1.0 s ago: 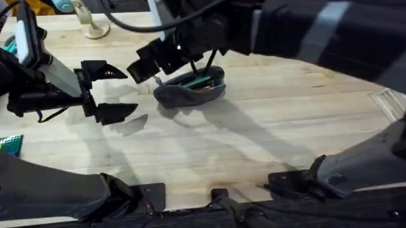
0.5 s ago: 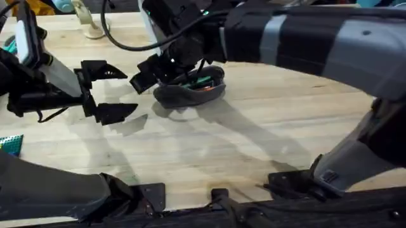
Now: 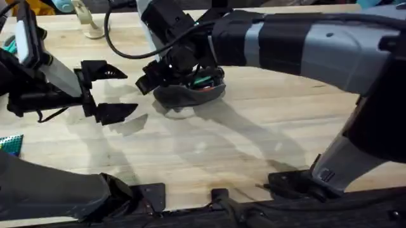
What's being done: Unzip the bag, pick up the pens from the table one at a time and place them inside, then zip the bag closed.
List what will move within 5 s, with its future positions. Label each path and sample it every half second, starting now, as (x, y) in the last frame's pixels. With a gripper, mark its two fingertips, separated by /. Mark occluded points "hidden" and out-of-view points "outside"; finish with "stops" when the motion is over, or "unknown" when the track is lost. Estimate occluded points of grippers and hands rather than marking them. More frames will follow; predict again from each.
robot's left gripper: (127, 75)/(137, 100) (127, 75)/(137, 100) (126, 75)/(137, 100) (146, 72)/(154, 99) (165, 74)/(170, 98) (168, 82)/(169, 88) (169, 85)/(169, 85) stops
robot's right gripper: (148, 86)/(165, 76) (157, 82)/(157, 82) (156, 77)/(157, 77) (157, 77)/(157, 77) (157, 77)/(157, 77) (157, 77)/(157, 77) (160, 76)/(160, 76) (189, 65)/(189, 65) (225, 51)/(225, 51) (239, 53)/(239, 53) (239, 53)/(240, 53)

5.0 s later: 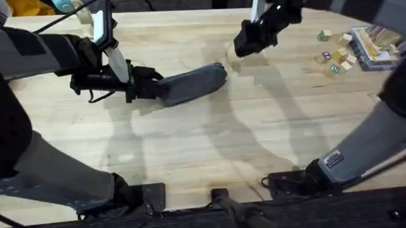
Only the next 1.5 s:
robot's left gripper: (170, 84)/(170, 84) (170, 84)/(170, 84) (167, 73)/(173, 96) (167, 74)/(172, 97)
robot's right gripper: (239, 53)/(240, 53) (229, 36)/(256, 36) (230, 34)/(257, 33) (230, 35)/(257, 32)

